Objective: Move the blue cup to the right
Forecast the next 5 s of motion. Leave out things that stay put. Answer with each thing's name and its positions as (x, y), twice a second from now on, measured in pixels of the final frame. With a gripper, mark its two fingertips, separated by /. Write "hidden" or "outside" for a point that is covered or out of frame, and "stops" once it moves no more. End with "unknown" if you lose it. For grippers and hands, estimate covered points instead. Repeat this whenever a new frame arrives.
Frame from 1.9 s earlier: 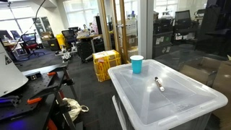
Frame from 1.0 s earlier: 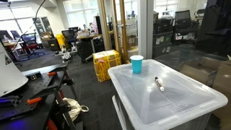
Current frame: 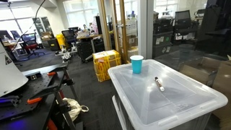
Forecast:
gripper: outside outside (118, 3)/(110, 8) (123, 11)/(115, 15) (124, 12)/(115, 15) (129, 21)/(121, 22) (136, 32)/(126, 31) (141, 43)/(131, 40) (142, 49)/(134, 45) (144, 52)/(137, 47) (144, 56)/(138, 51)

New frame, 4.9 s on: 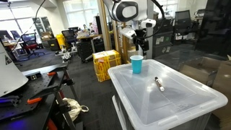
blue cup: (136, 64) (136, 64) (136, 64) (136, 64) (137, 64) (138, 63) (140, 62) (143, 60) (147, 58) (151, 56) (157, 55)
gripper: (145, 55)/(138, 51) (144, 58)/(138, 53) (145, 62)/(138, 57) (144, 64)/(138, 58) (143, 63)/(140, 61) (143, 61)/(143, 61) (143, 59)/(143, 59) (146, 55)/(146, 55) (150, 53)/(150, 53) (153, 52)/(153, 51) (160, 51)/(160, 50)

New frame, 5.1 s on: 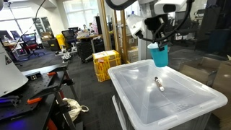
blue cup: (159, 55) (166, 55) (171, 58) (175, 61) (180, 64) (181, 68) (183, 72) (182, 75) (182, 78) (183, 79) (183, 80)
gripper: (162, 50)/(162, 50) (170, 50)/(169, 50) (176, 51)/(176, 50) (180, 53)/(179, 53) (186, 60)/(185, 59) (187, 64)/(186, 64) (189, 69)/(189, 68) (188, 73)/(188, 72) (189, 77)/(188, 76) (190, 78)/(189, 76) (191, 78)/(188, 74)

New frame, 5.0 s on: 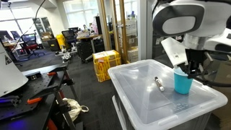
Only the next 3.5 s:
gripper: (191, 78)/(188, 74) (191, 76)/(186, 70) (192, 75)/(185, 67) (187, 69)/(177, 58) (176, 58)/(167, 50) (164, 46)/(155, 41) (153, 39)/(144, 36) (147, 37)/(138, 34)

